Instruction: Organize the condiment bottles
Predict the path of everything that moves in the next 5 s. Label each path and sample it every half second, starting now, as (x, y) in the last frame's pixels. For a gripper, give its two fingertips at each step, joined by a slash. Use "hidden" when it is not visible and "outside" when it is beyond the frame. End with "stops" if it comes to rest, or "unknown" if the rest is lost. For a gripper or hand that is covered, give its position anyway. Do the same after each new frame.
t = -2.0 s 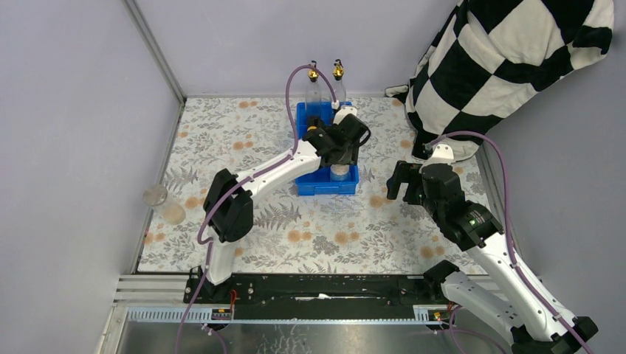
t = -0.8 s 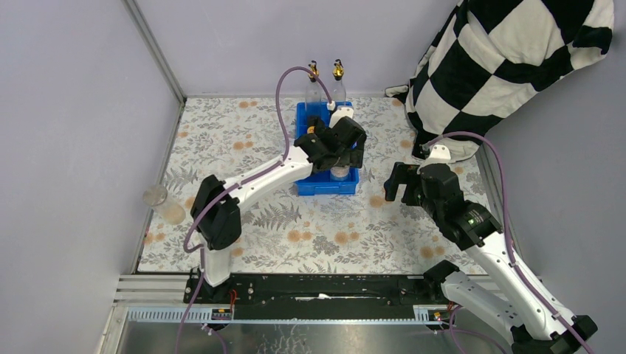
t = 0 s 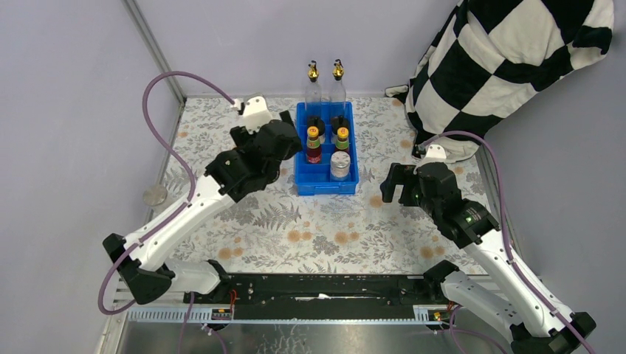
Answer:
jar of beige powder: (164, 204) (164, 204) (164, 204) (164, 204) (164, 204) (164, 204) (165, 202) (200, 181) (270, 176) (292, 175) (313, 160)
robot's left gripper: (257, 143)/(289, 133) (196, 183)/(217, 163) (161, 201)/(176, 175) (155, 206)/(169, 180) (150, 208)/(163, 182) (145, 212)/(158, 186) (150, 205)/(160, 186) (186, 182)/(202, 167) (269, 166)/(289, 161) (276, 163)/(297, 159) (294, 143)/(318, 140)
robot's right gripper: (381, 185)/(410, 186) (378, 185)/(406, 187) (373, 188)/(400, 188) (370, 188)/(397, 188) (370, 188)/(397, 188) (369, 187)/(396, 187) (369, 189)/(396, 190) stops

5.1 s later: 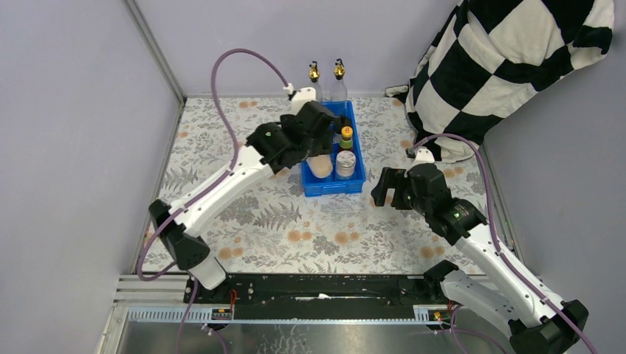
robot's left gripper: (300, 144)/(324, 141) (308, 152)/(331, 151) (308, 148)/(330, 147) (307, 143)/(330, 142) (306, 145)/(328, 145) (304, 163)/(325, 162) (305, 163)/(327, 162) (307, 163)/(328, 162) (302, 159)/(331, 159) (300, 142)/(335, 142) (289, 189)/(304, 188)

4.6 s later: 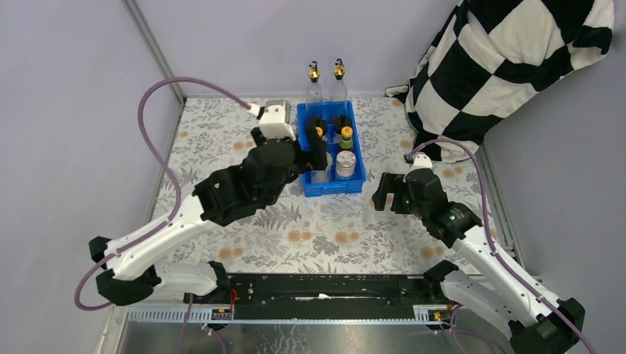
robot's left gripper: (293, 144)/(327, 143) (287, 187)/(301, 186) (275, 182)/(287, 179) (274, 183)/(286, 179) (273, 183)/(285, 179) (271, 183)/(285, 178) (271, 183)/(284, 178) (270, 182)/(284, 178) (265, 183)/(290, 176) (264, 178)/(292, 171) (267, 188)/(294, 186)
robot's right gripper: (373, 196)/(400, 198) (372, 188)/(388, 189) (369, 173)/(383, 175) (366, 175)/(380, 176) (360, 174)/(374, 175) (359, 174)/(372, 176) (357, 175)/(371, 177) (357, 176)/(372, 178) (363, 173)/(385, 176) (370, 175)/(396, 178) (376, 183)/(402, 185)

